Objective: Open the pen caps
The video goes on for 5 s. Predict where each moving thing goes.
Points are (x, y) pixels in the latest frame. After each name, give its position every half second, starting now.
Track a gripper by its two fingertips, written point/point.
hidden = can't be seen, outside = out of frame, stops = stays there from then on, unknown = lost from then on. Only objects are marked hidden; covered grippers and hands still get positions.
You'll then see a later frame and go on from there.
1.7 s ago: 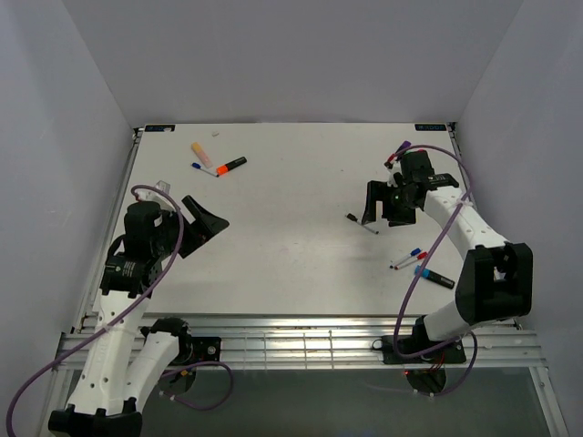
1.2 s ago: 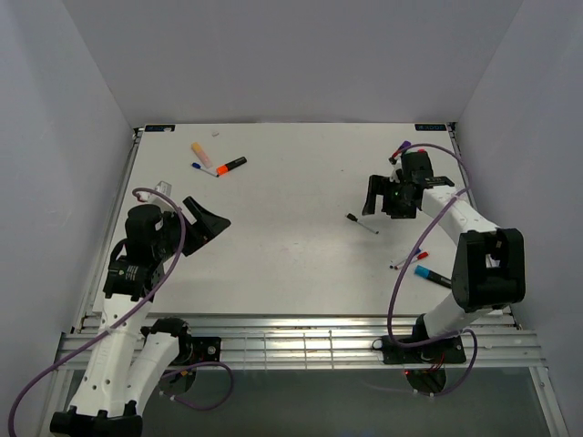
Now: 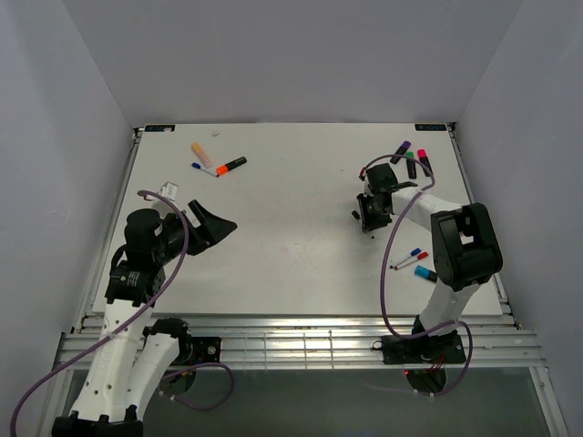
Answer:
white pen with black end: (365, 228) (330, 242) (299, 251) (285, 250) (282, 249) (282, 249) (282, 248) (289, 264) (315, 256) (330, 241) (333, 236)
black pen cap: (355, 215) (321, 227) (290, 234) (276, 233) (274, 233) (274, 233) (275, 232) (269, 214) (275, 199) (296, 195) (314, 200)
robot's left gripper: (218, 232)/(235, 224) (236, 237)/(250, 227) (265, 235)/(275, 226) (273, 234)/(281, 226) (276, 234)/(280, 230) (277, 234)/(278, 233) (276, 234)/(277, 232) (269, 207)/(270, 206) (274, 201)/(276, 200) (299, 191)/(301, 190) (318, 197)/(319, 197)
robot's right gripper: (364, 229)/(368, 229) (337, 242)/(337, 242) (297, 257)/(297, 257) (283, 251)/(284, 251) (281, 251)/(281, 251) (276, 250)/(285, 248) (278, 251)/(278, 251) (286, 283)/(286, 283) (308, 255)/(309, 255) (332, 240)/(332, 240) (331, 238)/(331, 238)

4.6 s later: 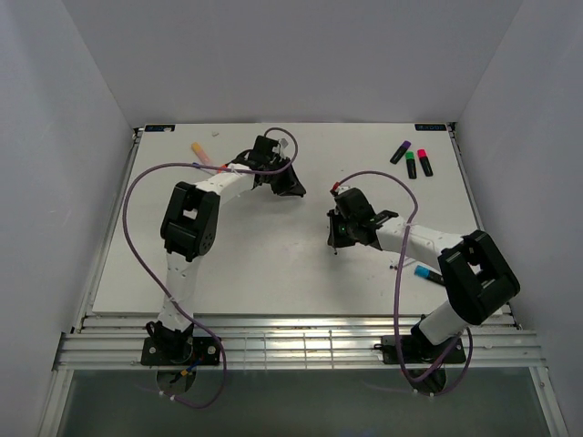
white pen with black end: (332, 240) (333, 234) (335, 226) (332, 222) stops
black pen cap: (302, 193) (319, 202) (323, 199) (328, 198) stops
white pen with blue end: (402, 260) (402, 260) (402, 260) (402, 260) (402, 260) (402, 260) (402, 260) (402, 260) (402, 260) (396, 256) (352, 239)
blue pen cap: hidden (415, 251) (415, 251) (415, 251) (415, 251) (415, 251) (415, 251) (415, 251) hidden hidden (344, 219)
robot's left gripper: (303, 193)/(305, 193) (320, 202)/(321, 201) (325, 199)/(327, 198) (325, 199)/(331, 196) (323, 199)/(334, 193) (306, 191)/(321, 184) (307, 191)/(321, 183) (308, 194)/(322, 186) (308, 195)/(322, 187) (308, 196)/(322, 188) (305, 211)/(318, 203)
robot's right gripper: (330, 242)/(331, 242) (331, 236)/(332, 236) (334, 226)/(335, 226) (331, 222)/(335, 221) (328, 221)/(337, 221) (361, 203)/(388, 208) (402, 230)/(425, 244) (403, 243)/(418, 256) (400, 245)/(414, 257) (400, 250)/(403, 253) (354, 234)/(354, 234)

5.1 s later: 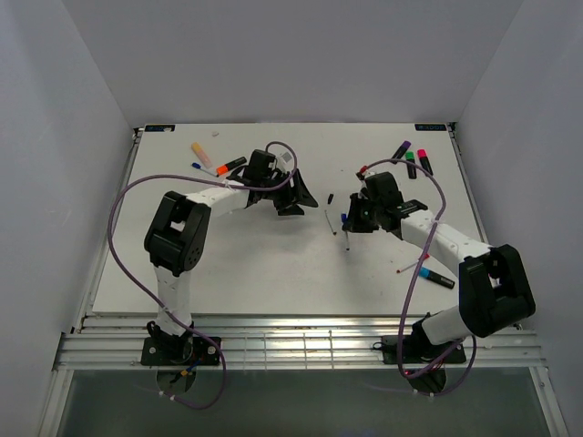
white pen with blue end: (346, 237) (324, 238) (318, 235) (315, 233) (314, 232) (314, 232) (317, 232) (323, 233) (322, 230) (324, 227) (325, 225)
blue pen cap: (344, 219) (320, 222) (316, 220) hidden hidden hidden hidden (302, 196) (305, 198) (308, 203) (311, 202)
robot's left gripper: (305, 212)/(318, 205) (312, 217)/(324, 211) (312, 221)/(321, 216) (316, 217)/(319, 216) (315, 218)/(317, 218) (313, 217)/(315, 216) (299, 194)/(301, 193) (303, 195)/(305, 194) (308, 199)/(309, 198) (309, 205)/(311, 204) (314, 203)/(316, 202)
robot's right gripper: (346, 228)/(346, 228) (319, 231)/(319, 231) (316, 223)/(316, 223) (313, 223)/(313, 223) (308, 225)/(313, 225) (306, 232)/(307, 232) (313, 256)/(314, 256) (320, 237)/(321, 237) (319, 229)/(320, 229) (322, 228)/(323, 228) (322, 223)/(325, 223)

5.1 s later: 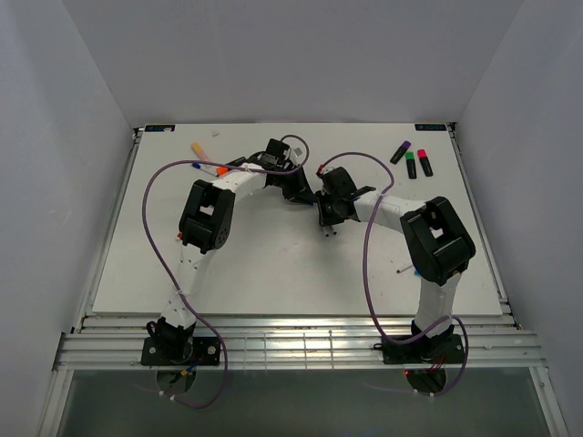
white pen with red end: (409, 266) (409, 266) (409, 266) (409, 266) (409, 266) (409, 266) (409, 266) (409, 266) (409, 266) (406, 260) (395, 249)
robot's left gripper: (315, 203)/(316, 202) (313, 203)/(321, 198) (311, 205)/(322, 199) (310, 208)/(322, 200) (310, 209)/(322, 201) (304, 211)/(318, 202) (299, 208)/(313, 199) (297, 201)/(312, 193) (295, 208)/(309, 200) (293, 215)/(307, 207) (289, 219)/(300, 213)
robot's right gripper: (321, 223)/(325, 222) (321, 223)/(325, 222) (320, 222)/(325, 221) (317, 222)/(325, 221) (318, 220)/(327, 219) (343, 200)/(364, 203) (393, 228)/(420, 243) (396, 248)/(419, 263) (396, 250)/(415, 263) (400, 255)/(409, 262) (394, 254)/(395, 254)

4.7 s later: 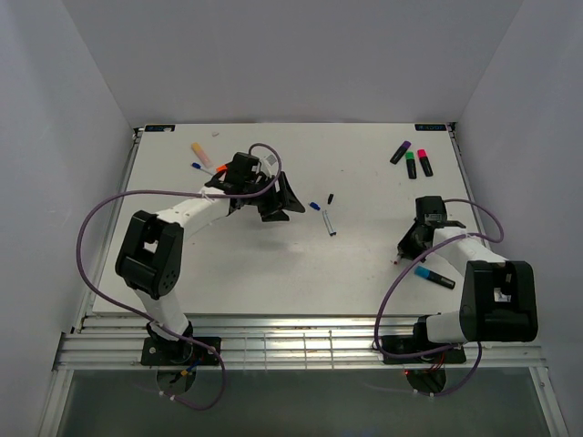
blue pen cap: (314, 206) (314, 206) (317, 204) (320, 198) stops
white pen with red end: (404, 254) (388, 244) (375, 221) (363, 220) (340, 236) (319, 242) (309, 239) (304, 238) (304, 239) hidden (311, 231)
red pen cap: hidden hidden (376, 203) (363, 203) (336, 219) (313, 226) hidden hidden hidden hidden hidden
robot's left gripper: (290, 218)/(304, 210) (297, 221)/(297, 221) (315, 207)/(315, 207) (318, 201)/(318, 201) (296, 224)/(310, 218) (298, 228)/(310, 223) (303, 227)/(312, 223) (306, 227)/(307, 226) (306, 229)/(307, 228) (306, 219)/(308, 218) (305, 218)/(307, 217)
robot's right gripper: (401, 254)/(401, 255) (387, 246)/(388, 246) (375, 221)/(375, 221) (365, 221)/(365, 221) (336, 240)/(336, 240) (315, 243)/(316, 243) (306, 242)/(306, 242) (303, 239)/(303, 239) (300, 243)/(303, 243) (308, 234)/(309, 234) (306, 234)/(307, 234)

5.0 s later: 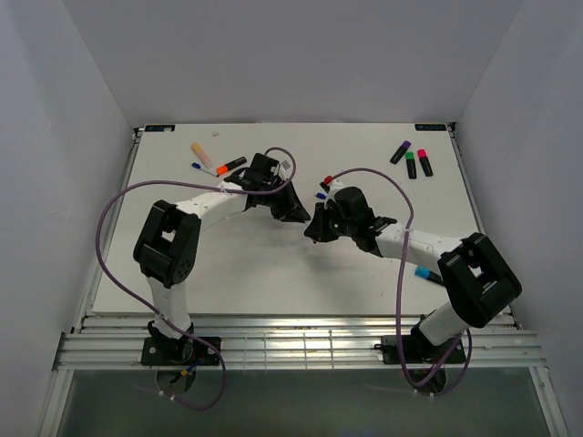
white pen with red end: (311, 231) (309, 233) (301, 247) (307, 238) (318, 232) (322, 232) stops
robot's left gripper: (305, 218)/(307, 217) (301, 219)/(303, 218) (293, 219)/(295, 218) (274, 198)/(275, 196) (295, 199)/(297, 198) (301, 208)/(303, 207) (306, 203)/(310, 201) (306, 203)/(315, 199) (299, 209)/(310, 204) (300, 213)/(310, 207) (305, 225)/(315, 219)
robot's right gripper: (306, 234)/(307, 234) (307, 232)/(308, 232) (297, 239)/(298, 239) (299, 249)/(300, 249) (322, 241)/(323, 240) (323, 235)/(324, 235) (322, 230)/(325, 229) (318, 228)/(325, 226) (329, 199)/(339, 198) (428, 228)/(439, 234) (428, 252)/(442, 268)

